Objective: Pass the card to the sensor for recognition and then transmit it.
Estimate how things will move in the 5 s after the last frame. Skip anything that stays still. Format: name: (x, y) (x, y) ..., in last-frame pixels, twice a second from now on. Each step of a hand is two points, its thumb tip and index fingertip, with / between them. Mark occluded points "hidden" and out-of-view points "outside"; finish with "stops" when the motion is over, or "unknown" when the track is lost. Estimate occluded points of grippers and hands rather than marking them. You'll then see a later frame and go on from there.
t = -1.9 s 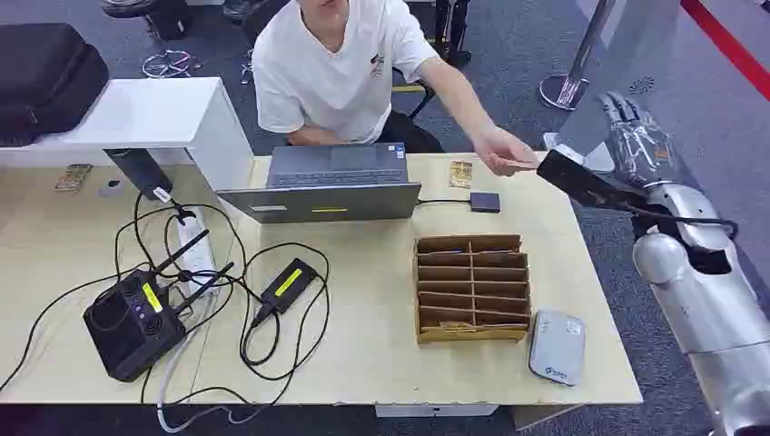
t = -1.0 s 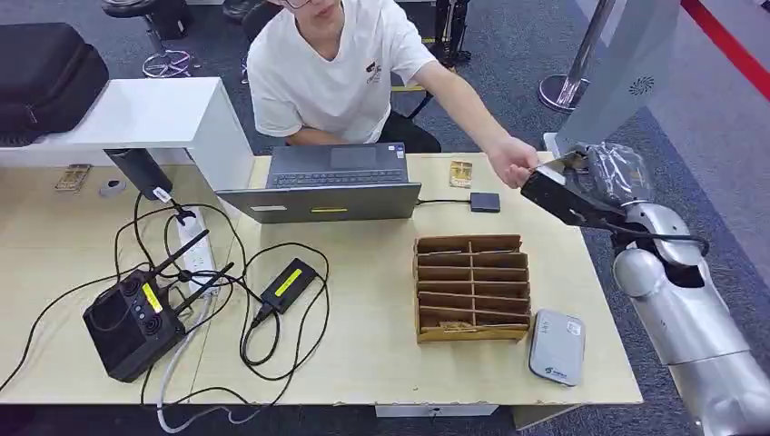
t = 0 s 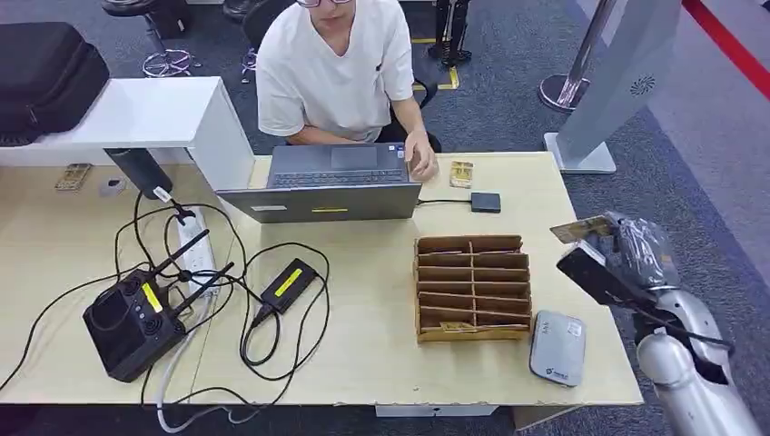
gold card: (581, 229) (582, 271) (570, 291) (564, 305) (570, 332) (573, 340) (569, 274) (564, 190) (549, 121) (499, 113) (493, 118)
robot hand: (591, 237)/(604, 217) (594, 277)/(608, 259) (582, 298)/(591, 280) (575, 313)/(584, 294) (580, 340)/(589, 322) (583, 348)/(592, 331) (581, 281)/(592, 263) (578, 197)/(591, 178) (564, 129)/(576, 107) (508, 121)/(509, 96) (500, 126)/(500, 102)
human hand on the right: (408, 158)/(413, 176) (401, 161)/(410, 178) (401, 161)/(410, 178) (396, 104)/(391, 117) (364, 26)/(357, 18) (360, 23)/(345, 21) (408, 54)/(392, 60) (468, 89)/(454, 102) (510, 116)/(512, 128) (485, 108)/(558, 92) (476, 114)/(546, 95)

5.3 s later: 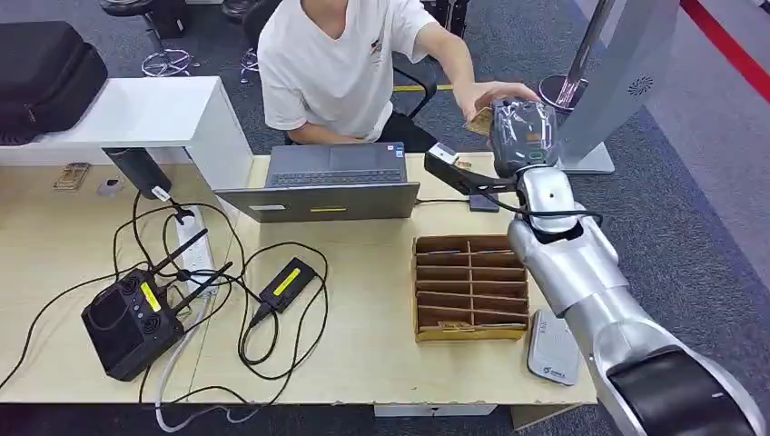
gold card: (491, 122) (476, 149) (461, 171) stops
robot hand: (497, 129)/(497, 106) (492, 148)/(499, 73) (509, 154)/(525, 72) (551, 190)/(588, 113) (562, 257)/(627, 179) (556, 329)/(635, 247) (543, 372)/(609, 290) (526, 374)/(574, 301) (509, 367)/(538, 299) (487, 361)/(508, 295) (474, 360)/(491, 295)
human hand on the right: (472, 118)/(537, 99) (462, 148)/(493, 141) (448, 165)/(464, 171) (446, 171)/(465, 182) (442, 173)/(460, 184) (441, 176)/(459, 183) (442, 177)/(461, 181) stops

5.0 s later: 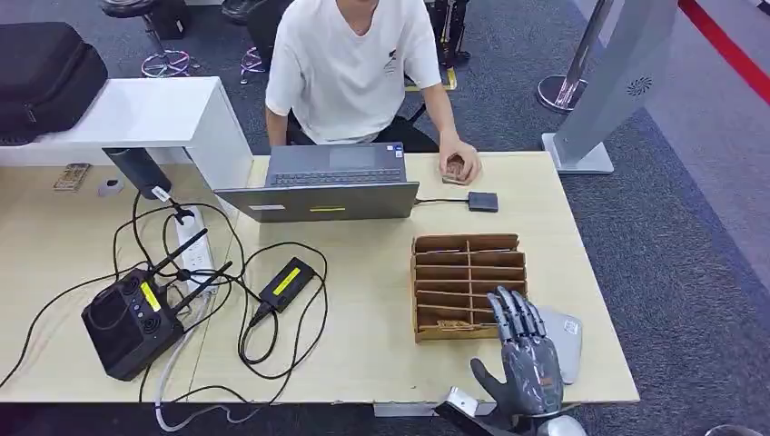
gold card: hidden hidden hidden hidden hidden hidden hidden (502, 329) (510, 288) (522, 243) (516, 191)
robot hand: (474, 360)/(491, 295) (481, 359)/(496, 295) (488, 352)/(504, 288) (494, 345)/(513, 281) (495, 342)/(515, 279) (491, 344)/(509, 287) (497, 339)/(508, 302) (503, 335)/(508, 317) (519, 291)/(523, 275) (534, 247)/(536, 230) (524, 195)/(529, 175)
human hand on the right: (443, 171)/(463, 178) (439, 175)/(461, 181) (440, 175)/(461, 180) (441, 176)/(462, 179) (442, 176)/(462, 179) (442, 176)/(462, 179) (442, 176)/(462, 179) (442, 176)/(462, 179) (443, 172)/(463, 177) (457, 171)/(471, 188) (485, 160)/(488, 197)

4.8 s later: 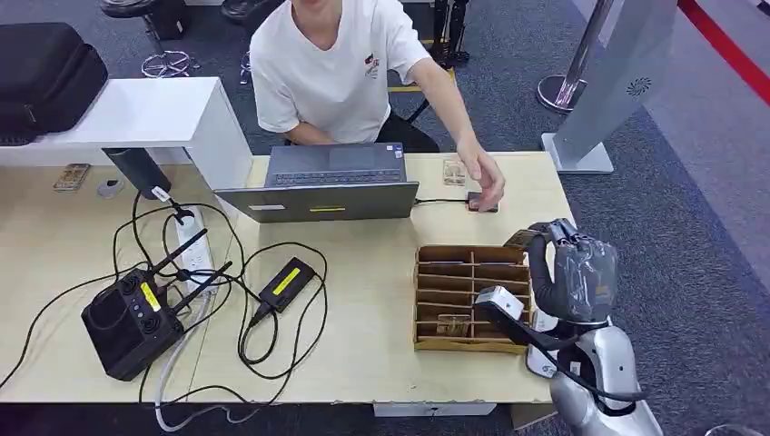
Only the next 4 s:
gold card: (525, 240) (503, 117) (467, 107) (452, 140) (453, 157) (456, 166) (458, 173) stops
robot hand: (535, 243)/(538, 226) (508, 123)/(515, 99) (473, 115)/(471, 90) (469, 141)/(472, 76) outside outside outside outside outside
human hand on the right: (475, 176)/(484, 207) (499, 137)/(496, 181) (461, 107)/(462, 133) (449, 134)/(459, 146) (446, 151)/(460, 163) (445, 162)/(460, 176) (442, 170)/(458, 182) stops

